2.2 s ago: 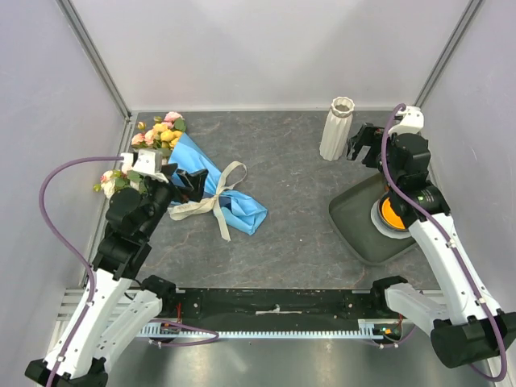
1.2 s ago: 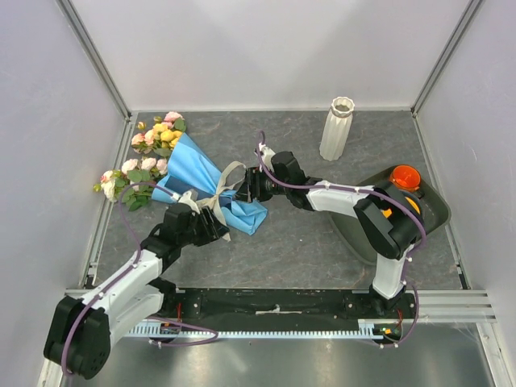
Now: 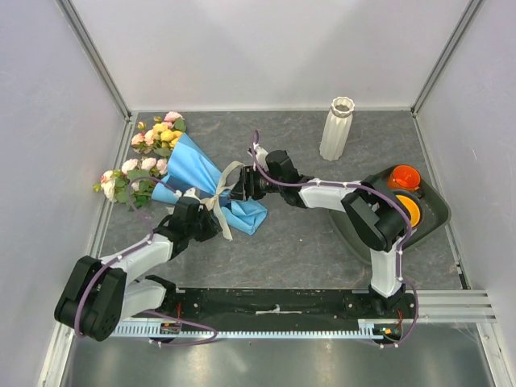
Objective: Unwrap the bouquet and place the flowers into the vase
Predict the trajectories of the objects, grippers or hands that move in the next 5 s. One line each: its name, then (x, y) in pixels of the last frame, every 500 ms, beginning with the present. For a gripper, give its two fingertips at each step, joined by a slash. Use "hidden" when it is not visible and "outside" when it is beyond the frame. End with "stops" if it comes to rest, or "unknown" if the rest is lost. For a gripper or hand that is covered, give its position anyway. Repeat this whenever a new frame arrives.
cream ribbon: (213, 200) (213, 200) (213, 200) (213, 200) (213, 200) (213, 198) (210, 196) (207, 190) (207, 189) (208, 189) (204, 195)
robot's left gripper: (220, 229)/(220, 229) (218, 219)/(218, 219) (220, 225)/(231, 222) (219, 227)/(231, 226) (222, 225)/(230, 224) (226, 219)/(226, 219) (233, 201)/(233, 201) (231, 144)/(231, 144) (251, 130)/(251, 130) (244, 128)/(244, 128) (232, 150)/(232, 150)
robot's right gripper: (228, 198)/(237, 196) (226, 201)/(233, 199) (228, 203)/(235, 201) (228, 204)/(235, 201) (228, 204)/(235, 202) (229, 206)/(238, 202) (239, 202)/(254, 194) (248, 199)/(264, 191) (233, 208)/(246, 192) (213, 186)/(225, 175) (216, 175)/(216, 175)

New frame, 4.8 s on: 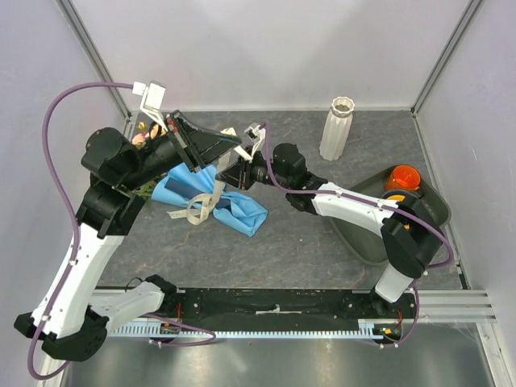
cream ribbon: (208, 189) (194, 209) (182, 217) (182, 221) (184, 218) (189, 208) (202, 194) (200, 190) (190, 192) (204, 200) (218, 207)
robot's left gripper: (240, 138)/(240, 138) (190, 169)/(190, 169) (132, 194)/(132, 194) (140, 197)/(140, 197) (142, 197)/(142, 197) (132, 199)/(132, 199) (123, 203)/(123, 203) (130, 203)/(130, 203) (180, 104)/(180, 104) (242, 82)/(242, 82) (243, 123)/(262, 121)
robot's right gripper: (217, 177)/(218, 176) (205, 196)/(212, 188) (211, 195)/(218, 189) (210, 207)/(219, 194) (217, 196)/(217, 196) (216, 170)/(216, 170) (257, 130)/(257, 130) (256, 120)/(256, 120) (208, 221)/(208, 221) (200, 243)/(202, 239) (230, 209)/(245, 198)

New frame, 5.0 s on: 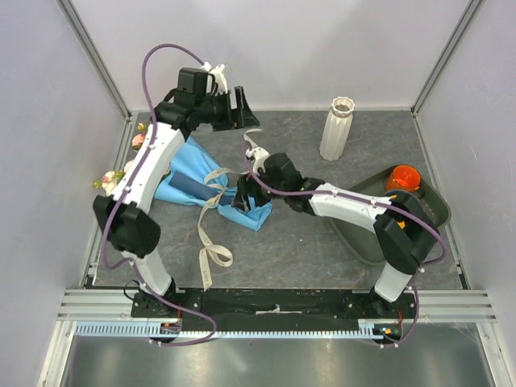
robot's left gripper: (239, 126)/(257, 124) (206, 186)/(209, 186) (219, 198)/(220, 198) (223, 193)/(224, 193) (222, 197)/(222, 197) (220, 201)/(223, 200) (220, 200)/(224, 200) (223, 199)/(223, 199) (215, 187)/(215, 187) (220, 198)/(225, 198) (221, 201)/(224, 201)
robot's right gripper: (232, 205)/(247, 196) (216, 186)/(216, 185) (226, 198)/(226, 198) (228, 200)/(228, 200) stops

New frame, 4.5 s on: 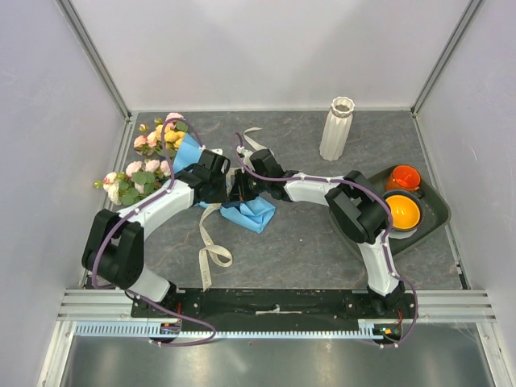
cream ribbon: (220, 207) (220, 207) (220, 207) (220, 207) (221, 206) (220, 196) (164, 176) (105, 169) (134, 190) (210, 208) (263, 222)
robot's left gripper: (220, 199)/(225, 199) (221, 201)/(224, 201) (219, 200)/(222, 200) (219, 200)/(222, 200) (221, 200)/(221, 200) (213, 181)/(213, 181) (144, 120)/(144, 120) outside (141, 89)/(141, 89) (207, 139)/(207, 139) (275, 134)/(275, 134)
robot's right gripper: (228, 201)/(228, 201) (228, 201)/(228, 201) (228, 202)/(228, 202) (228, 202)/(228, 202) (228, 202)/(228, 202) (227, 202)/(227, 202) (227, 202)/(227, 202) (228, 202)/(228, 202) (225, 187)/(229, 185) (242, 167)/(251, 164) (305, 154)/(317, 153)

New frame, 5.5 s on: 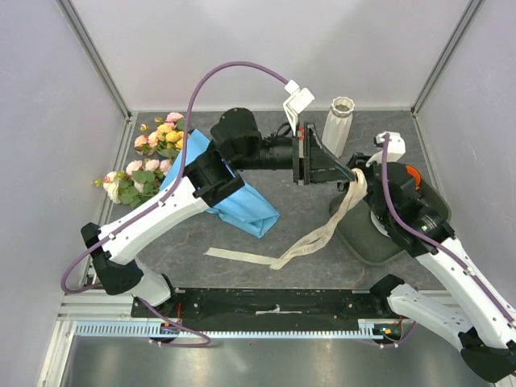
cream ribbon: (310, 235) (302, 252) (302, 260) stops
blue wrapping paper: (210, 185) (210, 185) (210, 185) (211, 184) (211, 184) (211, 184) (211, 184) (211, 184) (217, 182) (225, 180) (234, 175)
robot's left gripper: (354, 174)/(354, 174) (331, 218)/(331, 218) (324, 242)/(324, 242) (300, 238)/(316, 250) (230, 202)/(251, 211) (207, 211)/(226, 213) (202, 213)/(221, 211) (199, 213)/(218, 210) (190, 210)/(211, 207) (193, 213)/(213, 210) (200, 215)/(221, 214)
robot's right gripper: (336, 168)/(350, 169) (347, 174)/(361, 176) (332, 191)/(346, 192) (324, 190)/(338, 189) (274, 224)/(276, 222) (274, 242)/(274, 242) (281, 253)/(281, 253) (298, 249)/(301, 249) (225, 236)/(230, 232) (248, 189)/(258, 186) (256, 183)/(276, 177)

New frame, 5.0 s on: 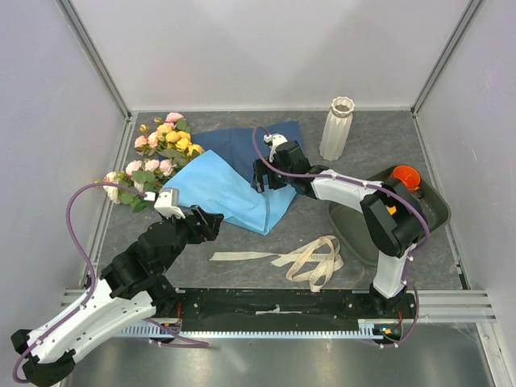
blue wrapping paper: (235, 174) (235, 174) (237, 175) (239, 180) (234, 187) (230, 194) (230, 200) (237, 203) stops
robot's left gripper: (200, 215)/(221, 214) (202, 212)/(222, 211) (201, 209)/(220, 208) (166, 194)/(186, 193) (189, 214)/(209, 212) (222, 222)/(235, 221) (267, 233)/(278, 234) (256, 219)/(270, 221) (205, 195)/(217, 184) (185, 197)/(187, 187) (185, 193)/(187, 185)
robot's right gripper: (253, 185)/(273, 178) (238, 195)/(254, 189) (215, 214)/(228, 202) (201, 254)/(212, 239) (227, 231)/(246, 218) (266, 192)/(290, 188) (281, 187)/(306, 184) (278, 196)/(298, 193) (282, 223)/(289, 221) (281, 222)/(289, 219) (284, 217)/(292, 214)

